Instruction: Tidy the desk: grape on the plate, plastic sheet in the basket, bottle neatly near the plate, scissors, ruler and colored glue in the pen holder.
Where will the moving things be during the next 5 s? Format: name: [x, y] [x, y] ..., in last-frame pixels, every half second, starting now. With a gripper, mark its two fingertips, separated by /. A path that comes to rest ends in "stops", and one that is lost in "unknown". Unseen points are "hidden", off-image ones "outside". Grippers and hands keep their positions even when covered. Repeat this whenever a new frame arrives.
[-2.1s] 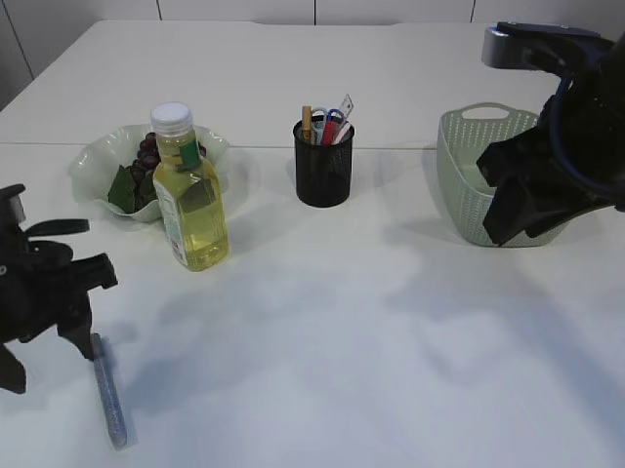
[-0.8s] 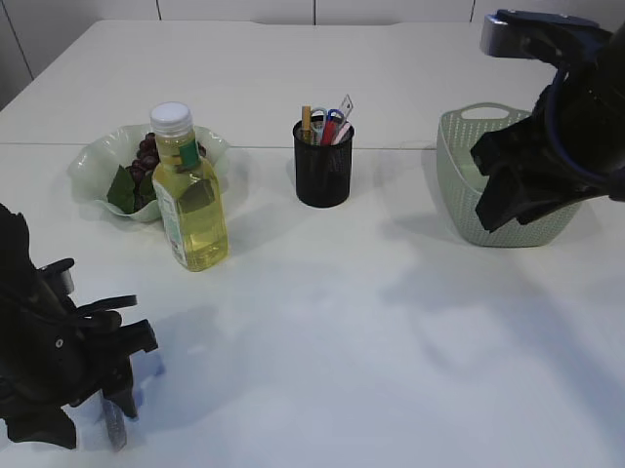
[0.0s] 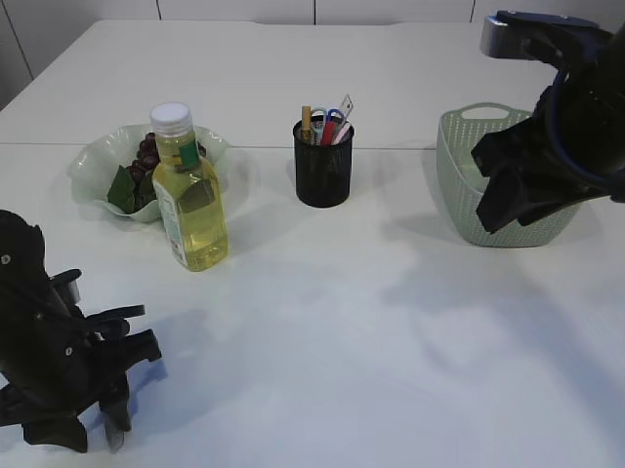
silver glitter glue tube: [108, 391] [103, 396] [103, 396] [120, 307] [138, 218] [158, 169] [181, 146] [185, 147] [191, 145] stops
robot's left gripper: [91, 448]/[127, 429] [105, 441]/[115, 435] [105, 440]/[114, 436] [101, 377]/[111, 375] [111, 281]/[120, 279] [175, 215]/[182, 213] [191, 206]/[198, 204] [192, 211]/[199, 209] [197, 210]/[203, 209] stops
robot's right gripper: [484, 222]/[515, 218] [484, 223]/[515, 218] [484, 223]/[515, 218] [471, 222]/[502, 219] [374, 177]/[400, 186] [247, 112]/[279, 123] [181, 74]/[225, 96] [178, 85]/[220, 107] [168, 85]/[210, 109] [165, 89]/[194, 104] [163, 94]/[180, 103]

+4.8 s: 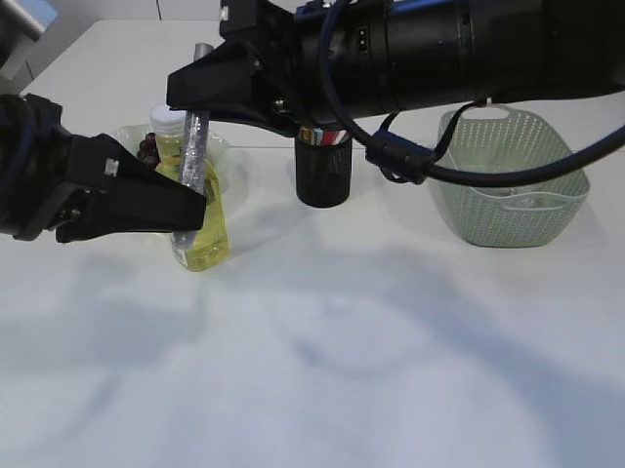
silver glitter glue tube: [193, 146] [193, 147] [193, 148] [193, 149] [227, 135] [333, 93] [327, 90] [321, 87] [316, 107] [311, 149] [311, 149]
robot's left gripper: [198, 212]/[204, 211] [198, 213]/[205, 212] [198, 213]/[204, 212] [173, 210]/[217, 206] [159, 248]/[201, 260] [137, 290]/[180, 298] [85, 305]/[132, 307] [66, 313]/[113, 317] [64, 317]/[111, 321] [63, 321]/[109, 325] [56, 329]/[103, 334]
robot's right gripper: [164, 94]/[180, 103] [163, 94]/[179, 103] [164, 95]/[177, 103] [163, 97]/[176, 104] [206, 89]/[218, 94] [326, 53]/[336, 56] [317, 11]/[326, 12] [305, 35]/[312, 33] [295, 62]/[311, 57] [307, 55]/[331, 55] [410, 97]/[441, 93]

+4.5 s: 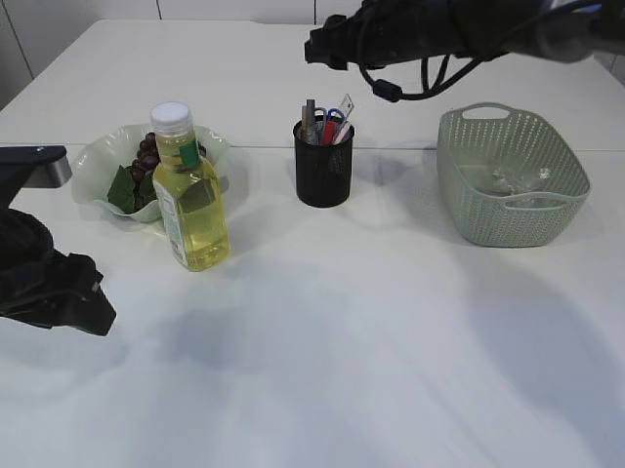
robot's left gripper: [63, 320]/[110, 324] [57, 329]/[104, 334] outside/[7, 318] outside outside stops
robot's right gripper: [306, 54]/[330, 54] [406, 97]/[437, 93] [497, 98]/[535, 88] [583, 168]/outside outside outside stops

